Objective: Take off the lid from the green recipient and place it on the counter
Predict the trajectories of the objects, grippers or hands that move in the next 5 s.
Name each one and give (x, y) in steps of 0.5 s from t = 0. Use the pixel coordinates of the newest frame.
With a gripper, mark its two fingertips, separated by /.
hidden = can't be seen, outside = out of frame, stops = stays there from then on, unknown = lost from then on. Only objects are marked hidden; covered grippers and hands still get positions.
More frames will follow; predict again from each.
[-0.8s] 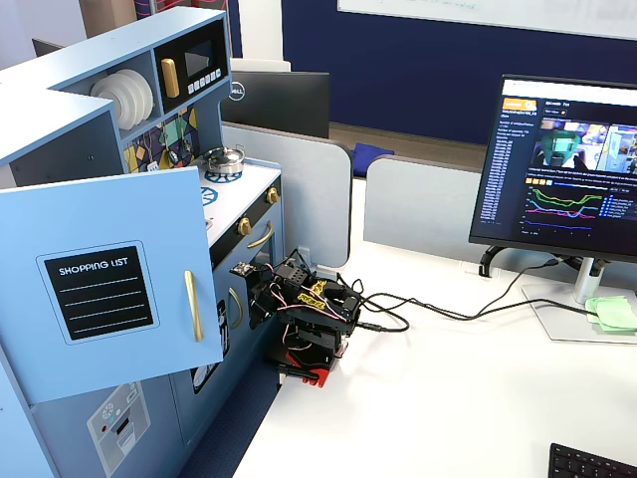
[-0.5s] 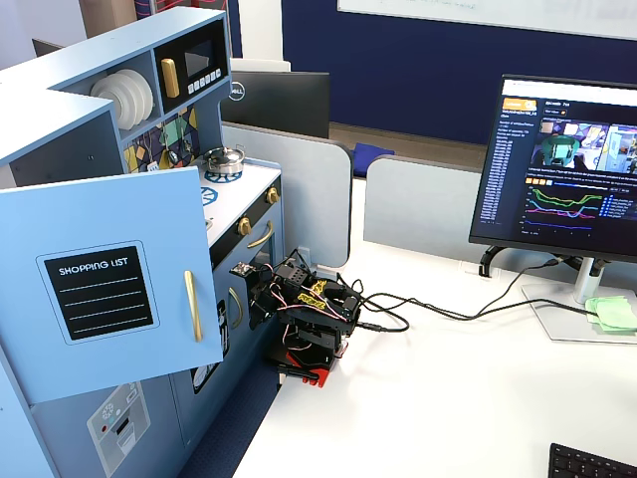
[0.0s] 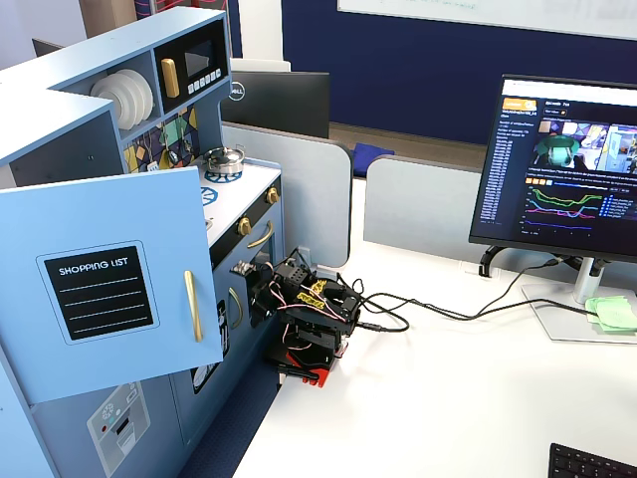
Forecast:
green lid: hidden hidden hidden hidden hidden hidden (184, 141) (195, 168) (205, 192) (207, 200) (208, 201)
black robot gripper: (253, 328)/(251, 324) (195, 234)/(198, 218) (186, 215)/(189, 192) (178, 211)/(183, 189) (173, 207)/(178, 189) (174, 200)/(177, 194) (186, 168)/(190, 162) (203, 176)/(206, 170) (209, 197)/(212, 191) (212, 215)/(214, 209) (229, 268)/(230, 263)

